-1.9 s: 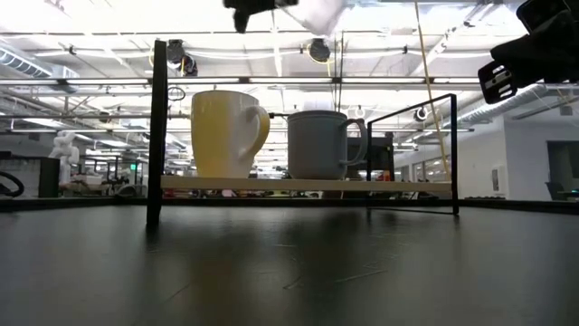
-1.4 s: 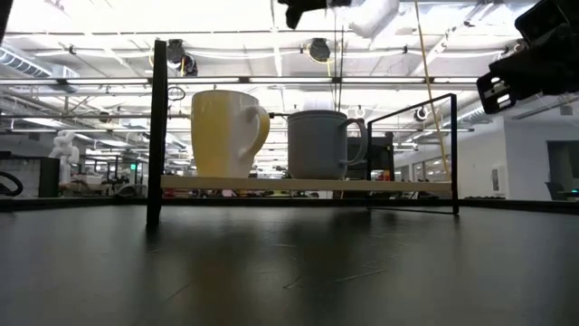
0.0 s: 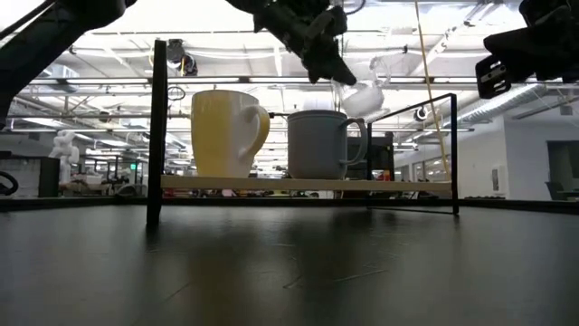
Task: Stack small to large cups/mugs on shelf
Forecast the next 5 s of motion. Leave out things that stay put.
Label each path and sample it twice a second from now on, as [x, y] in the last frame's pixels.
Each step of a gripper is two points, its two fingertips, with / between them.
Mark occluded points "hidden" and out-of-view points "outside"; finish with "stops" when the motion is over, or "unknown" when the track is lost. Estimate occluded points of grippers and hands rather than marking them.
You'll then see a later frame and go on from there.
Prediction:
clear glass mug: [360, 91] [360, 122] [371, 104] [395, 63] [405, 105] [399, 141] [393, 166] [398, 170] stops
left gripper: [354, 83]/[350, 83] [357, 107]/[354, 107] [368, 88]/[365, 88] [394, 50]/[389, 51] [408, 78]/[402, 79] [403, 112]/[397, 112] [398, 138]/[392, 138] [404, 143]/[398, 144] [407, 146]/[401, 146] [405, 152]/[398, 150] [404, 152]/[395, 148]
right gripper: [486, 40]/[485, 45] [483, 43]/[482, 48] [483, 47]/[482, 53] stops

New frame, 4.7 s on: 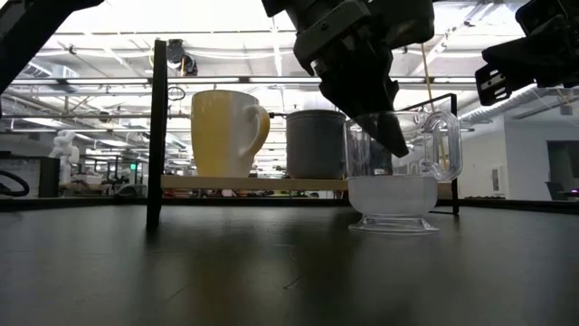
left gripper: [404, 155]/[395, 150] [404, 150]/[395, 147] [415, 69]/[406, 68] outside outside outside outside outside outside outside [157, 13]/[157, 17]

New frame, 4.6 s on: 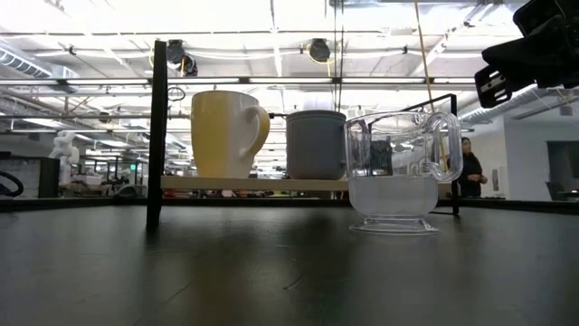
left gripper: outside [157, 13]/[157, 17] [138, 17]/[138, 22] [141, 37]/[142, 42] [141, 41]/[141, 46] [140, 45]/[141, 50] [139, 49]/[140, 53] [139, 53]/[140, 58] [139, 57]/[139, 62] stops
right gripper: [483, 52]/[482, 57] [483, 53]/[482, 59] [483, 55]/[482, 61] [482, 64]/[481, 70] [459, 46]/[458, 51] [436, 27]/[434, 32] [413, 9]/[411, 14] [404, 45]/[400, 45] [396, 81]/[389, 76] [393, 112]/[382, 106] [394, 138]/[377, 134]

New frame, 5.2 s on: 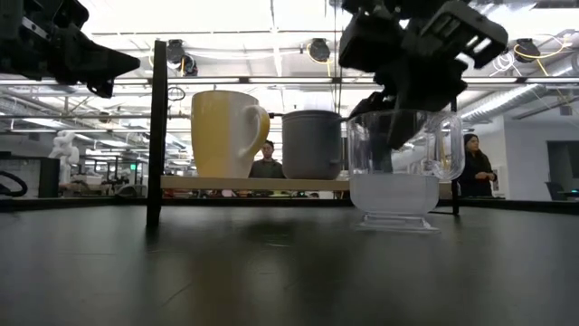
clear glass mug: [398, 168] [404, 170] [412, 162] [400, 125] [401, 104] [407, 107] [407, 116] [401, 120] [395, 132] [392, 137] [388, 144]
left gripper: [138, 62]/[139, 65] [138, 65]/[138, 68] [138, 66]/[138, 71] [136, 72]/[137, 77] [136, 76]/[137, 81] stops
right gripper: [394, 149]/[375, 145] [387, 152]/[380, 149] [373, 156]/[368, 154] [368, 119]/[364, 118] [376, 98]/[372, 96] [386, 99]/[382, 97] [385, 106]/[381, 104] [379, 110]/[375, 108] [376, 122]/[373, 121] [373, 128]/[370, 126] [370, 135]/[366, 133]

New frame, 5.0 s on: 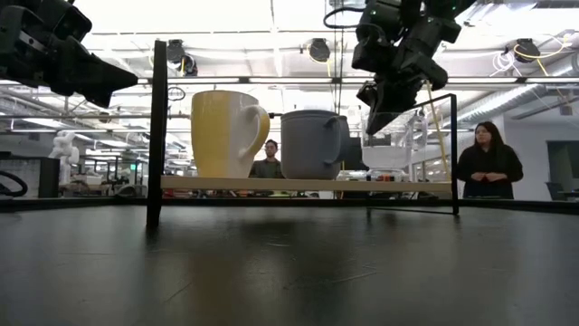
clear glass mug: [388, 144] [385, 147] [382, 151] stops
left gripper: [137, 78]/[138, 81] [137, 78]/[138, 82] [137, 78]/[138, 82] [135, 81]/[136, 85] [135, 84]/[136, 88] [135, 84]/[136, 88] [136, 75]/[136, 79] [136, 46]/[137, 50] [124, 8]/[126, 11] [129, 4]/[131, 9] [140, 10]/[142, 15]
right gripper: [370, 135]/[366, 133] [368, 139]/[364, 137] [366, 142]/[362, 141] [365, 142]/[360, 141] [364, 138]/[356, 136] [360, 124]/[352, 122] [364, 80]/[360, 78] [398, 23]/[395, 20] outside outside [465, 18]/[464, 24]

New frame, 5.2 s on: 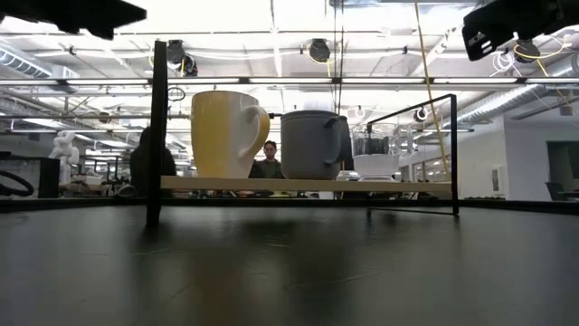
left gripper: [144, 12]/[146, 17] [135, 26]/[137, 31] [126, 40]/[128, 44] [118, 53]/[120, 57] [113, 64]/[114, 69] [110, 69]/[112, 73] stops
right gripper: [465, 18]/[464, 24] [464, 27]/[463, 32] [464, 36]/[462, 41] [463, 43]/[462, 49] [465, 47]/[463, 52] [463, 53]/[462, 58] [464, 57]/[463, 62] [469, 54]/[468, 59] [474, 51]/[472, 57] stops

